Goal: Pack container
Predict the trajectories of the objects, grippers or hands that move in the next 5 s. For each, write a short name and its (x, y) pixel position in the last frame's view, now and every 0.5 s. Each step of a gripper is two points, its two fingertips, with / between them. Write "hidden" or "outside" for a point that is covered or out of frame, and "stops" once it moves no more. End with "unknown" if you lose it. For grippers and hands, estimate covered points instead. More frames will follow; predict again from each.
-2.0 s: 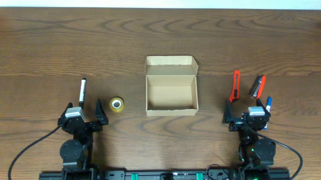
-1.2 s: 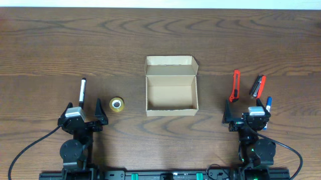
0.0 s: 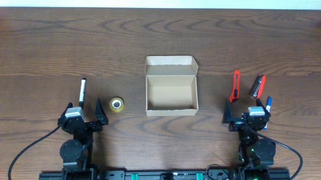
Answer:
robot's left gripper: (72, 104)/(98, 100) (72, 104)/(98, 100) (72, 104)/(98, 100) (76, 106)/(101, 103) (81, 113)/(105, 109) stops
robot's right gripper: (228, 100)/(256, 99) (228, 100)/(256, 99) (228, 101)/(256, 99) (225, 102)/(252, 101) (220, 108)/(243, 110) (213, 94)/(235, 93) (222, 85)/(246, 88) (230, 87)/(254, 92) (231, 77)/(254, 83) (228, 80)/(250, 85) (225, 84)/(247, 87)

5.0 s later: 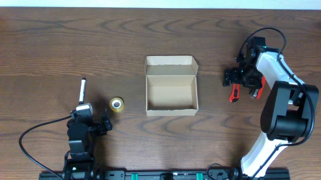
red utility knife: (235, 86) (235, 86) (235, 86) (230, 84) (223, 82) (217, 79) (201, 84) (181, 94) (175, 87) (176, 94) (176, 98)
robot's right gripper: (225, 84)/(247, 87) (221, 85)/(243, 86) (225, 85)/(240, 86) (232, 85)/(234, 85) (231, 82)/(231, 82) (220, 77)/(220, 76) (204, 77)/(205, 77) (180, 94)/(180, 93) (174, 87)/(174, 87) (175, 94)/(175, 93) (176, 99)/(175, 95)

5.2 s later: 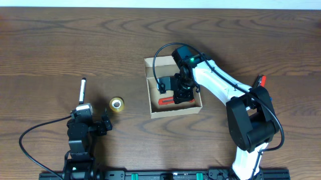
red and black stapler: (258, 87) (258, 87) (258, 87) (258, 87) (258, 87) (258, 87) (258, 87) (255, 86) (253, 85) (242, 76) (210, 75)
robot's right gripper: (176, 102)/(175, 92) (172, 80)/(172, 78) (222, 58)/(229, 58) (263, 63)/(272, 68) (261, 70)/(278, 80) (252, 76)/(272, 87) (246, 78)/(266, 87) (244, 81)/(260, 88) (252, 85)/(253, 85) (242, 77)/(243, 77) (205, 74)/(206, 74)

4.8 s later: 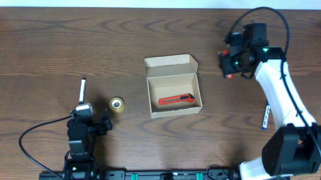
red and black stapler: (227, 64) (195, 84) (177, 92) (177, 95) (176, 98) (175, 99) stops
robot's right gripper: (223, 64)/(224, 64) (190, 93)/(190, 92) (176, 92)/(176, 91) (174, 95)/(174, 95) (175, 99)/(175, 99) (175, 102)/(174, 97) (174, 96)/(173, 87) (189, 60)/(201, 45) (262, 68)/(281, 73) (272, 103)/(288, 115) (272, 103)/(288, 113)

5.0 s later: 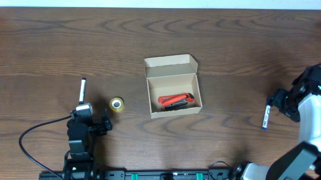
blue-capped marker: (267, 113) (267, 113) (267, 113) (267, 113) (268, 112) (260, 98) (234, 61) (198, 77) (168, 91) (168, 96) (169, 97)
robot's right gripper: (272, 103)/(288, 113) (265, 109)/(279, 118) (261, 112)/(274, 121) (263, 115)/(269, 119) (267, 117)/(267, 117) (261, 101)/(261, 101) (227, 61)/(227, 61) (185, 78)/(185, 78) (174, 91)/(174, 91) (174, 95)/(174, 95) (175, 97)/(175, 97)

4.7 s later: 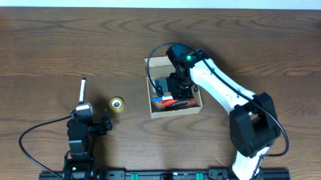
robot's left gripper: (82, 114)/(105, 110) (82, 114)/(105, 110) (82, 123)/(105, 116) (76, 119)/(102, 113) (67, 99)/(94, 96) (52, 98)/(78, 93) (58, 92)/(83, 90) (67, 96)/(90, 95) (70, 94)/(92, 93) stops
robot's right gripper: (174, 97)/(174, 97) (175, 98)/(175, 95) (170, 94)/(170, 87) (199, 62)/(214, 46) (236, 53)/(259, 47) (249, 54)/(275, 52) (248, 61)/(272, 62) stops

